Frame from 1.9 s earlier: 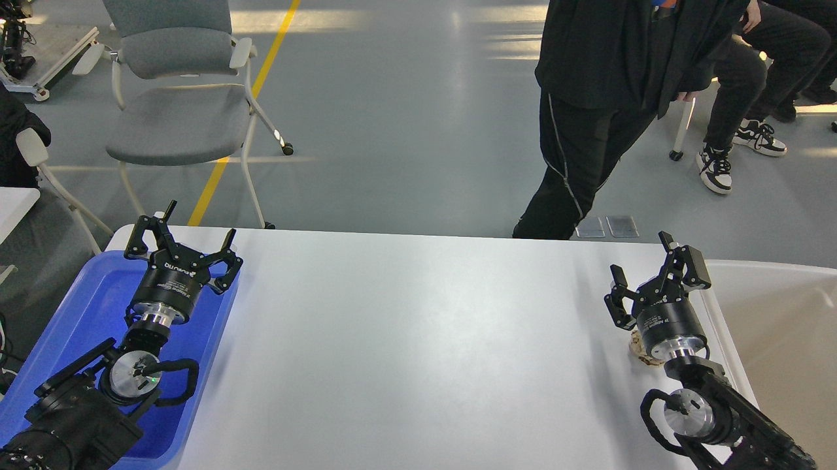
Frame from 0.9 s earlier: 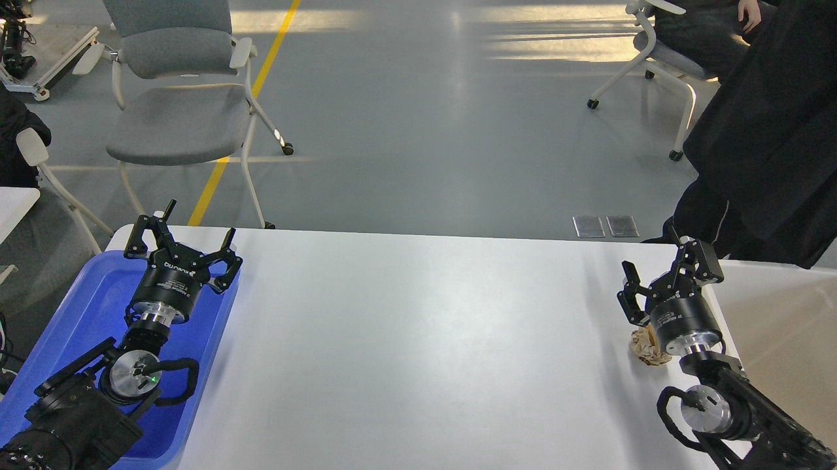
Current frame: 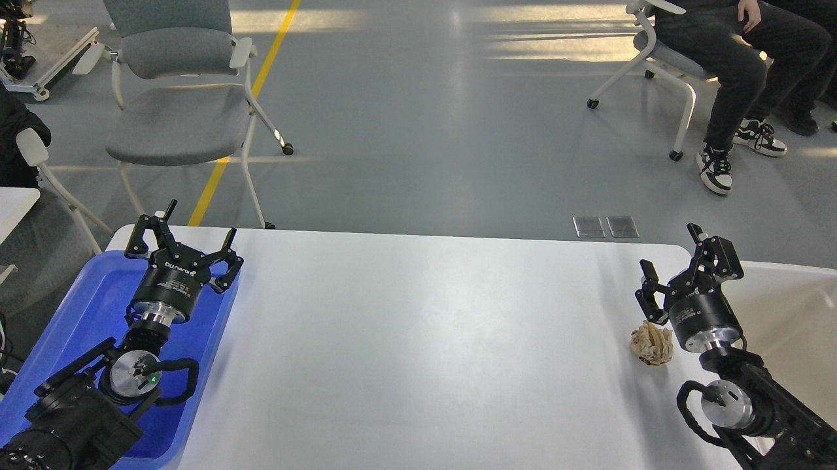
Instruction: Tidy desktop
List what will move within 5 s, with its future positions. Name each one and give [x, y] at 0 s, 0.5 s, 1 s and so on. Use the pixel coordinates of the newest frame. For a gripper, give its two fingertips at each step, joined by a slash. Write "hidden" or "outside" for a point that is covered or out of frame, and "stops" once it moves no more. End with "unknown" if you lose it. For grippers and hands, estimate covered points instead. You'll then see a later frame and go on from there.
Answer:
robot's right gripper: [701, 224]/[656, 256] [694, 229]/[656, 266] [692, 204]/[666, 250] [652, 217]/[663, 255] [633, 272]/[668, 288] [639, 312]/[682, 314] [625, 322]/[668, 321] [619, 324]/[662, 324] [615, 327]/[650, 326] [638, 328]/[638, 328] [633, 316]/[633, 316]

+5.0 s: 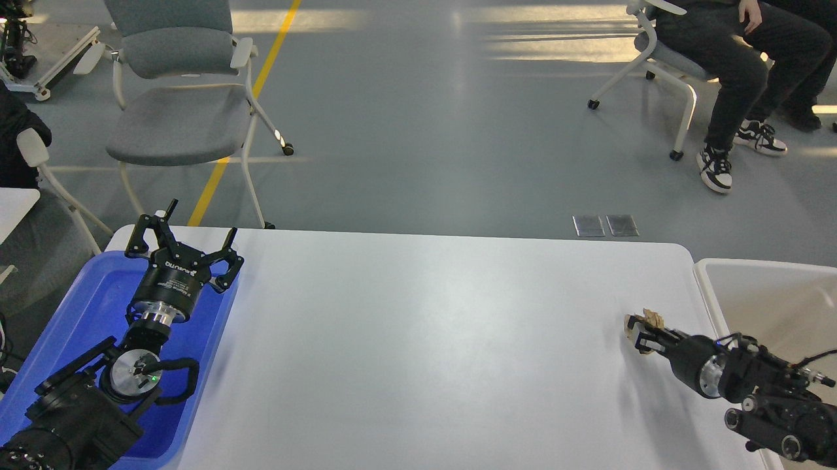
crumpled brown paper ball: [646, 329] [661, 297] [679, 266] [709, 245] [769, 250] [828, 282] hidden [834, 372] [831, 372] hidden hidden
robot's right gripper: [633, 315]/[633, 315] [644, 280]/[644, 280] [659, 246]/[659, 246] [682, 225]/[682, 225] [764, 219]/[764, 219] outside outside outside outside outside outside

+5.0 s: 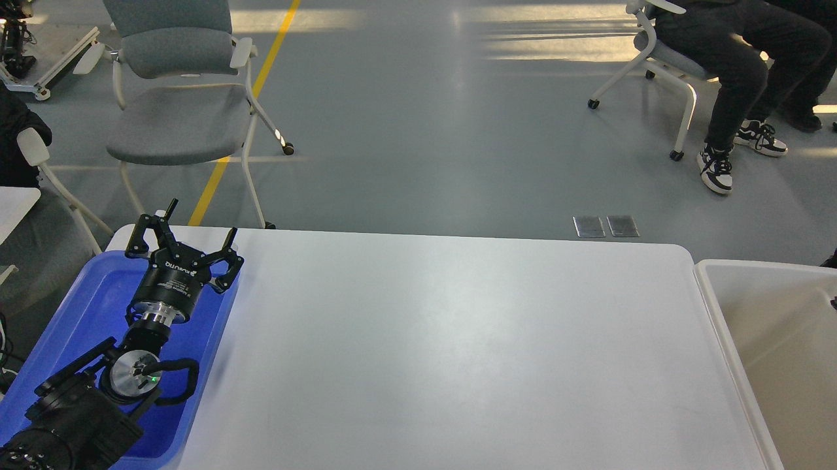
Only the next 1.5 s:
robot's right gripper: outside [822, 245]/[804, 293] [753, 182]/[712, 224] [719, 200]/[679, 235]

